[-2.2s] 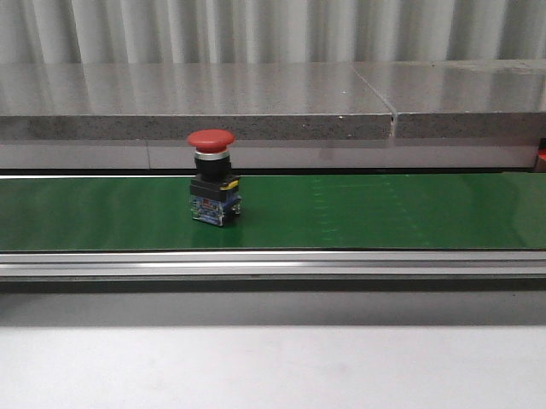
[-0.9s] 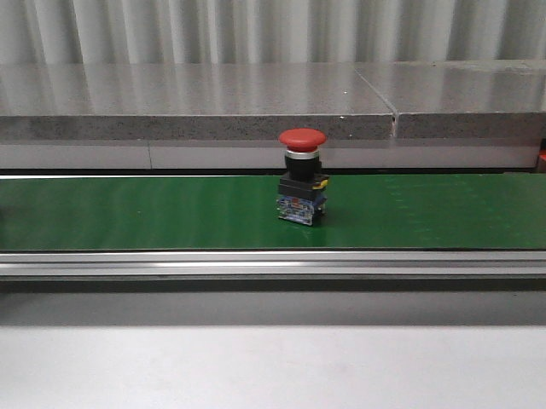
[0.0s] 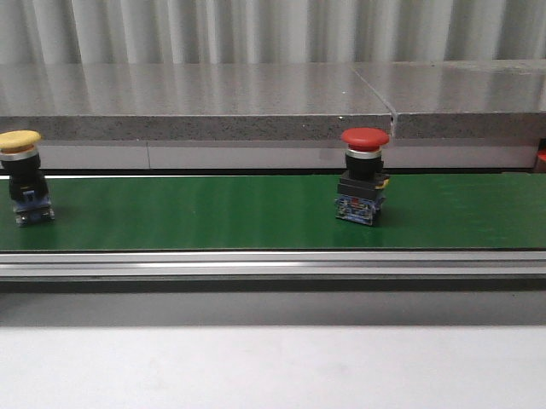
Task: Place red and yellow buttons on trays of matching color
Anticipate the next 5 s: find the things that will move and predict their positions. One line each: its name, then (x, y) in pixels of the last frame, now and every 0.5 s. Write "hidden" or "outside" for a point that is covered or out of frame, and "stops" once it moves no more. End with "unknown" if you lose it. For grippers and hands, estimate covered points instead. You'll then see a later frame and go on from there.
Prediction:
red mushroom push button: (363, 176) (398, 176) (433, 176) (470, 176) (507, 176) (537, 176) hidden hidden hidden hidden hidden
yellow mushroom push button: (26, 178) (58, 178) (91, 177) (127, 177) (162, 177) (196, 176) (228, 176) (259, 176) (293, 176) (328, 175) (363, 175)

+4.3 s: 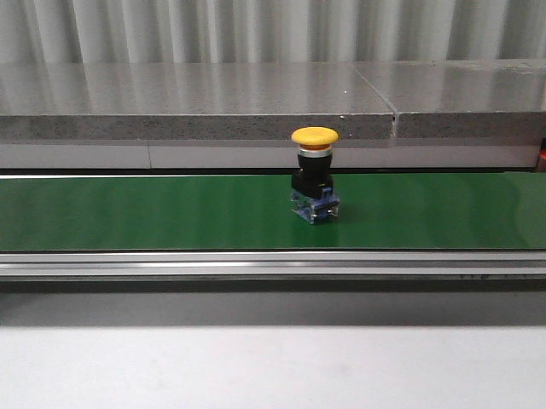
yellow mushroom push button: (314, 176) (349, 175) (384, 175) (415, 175) (448, 174) (482, 174) (511, 177) (539, 180) hidden hidden hidden

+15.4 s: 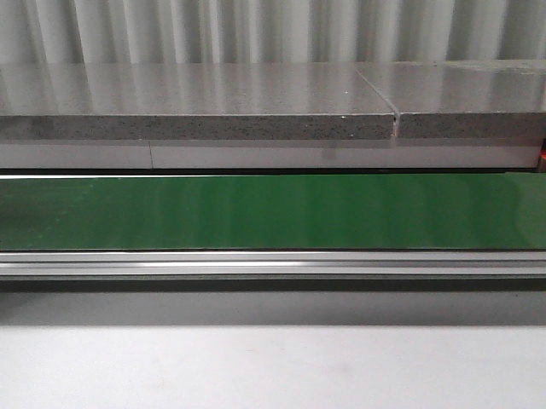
red mushroom push button: hidden hidden hidden (2, 175) (27, 173) (56, 173) (85, 173) (117, 173) (150, 172) (185, 171) (214, 171)

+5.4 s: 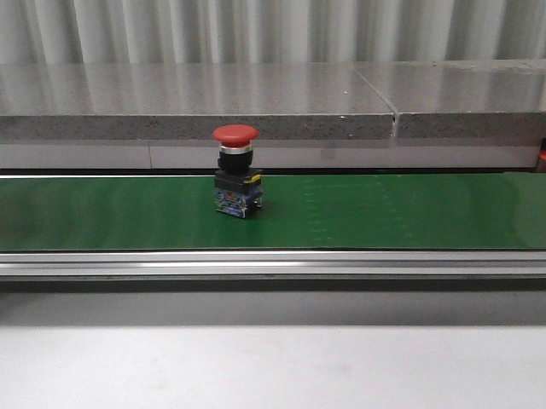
red mushroom push button: (237, 171) (270, 171) (301, 171) (333, 170) (366, 170) (397, 170) (431, 170) (466, 169) (501, 169) (523, 159) (541, 147)
yellow mushroom push button: hidden hidden hidden (0, 177) (21, 175) (50, 174) (81, 174) (114, 174) (148, 173) (181, 173) (214, 173)

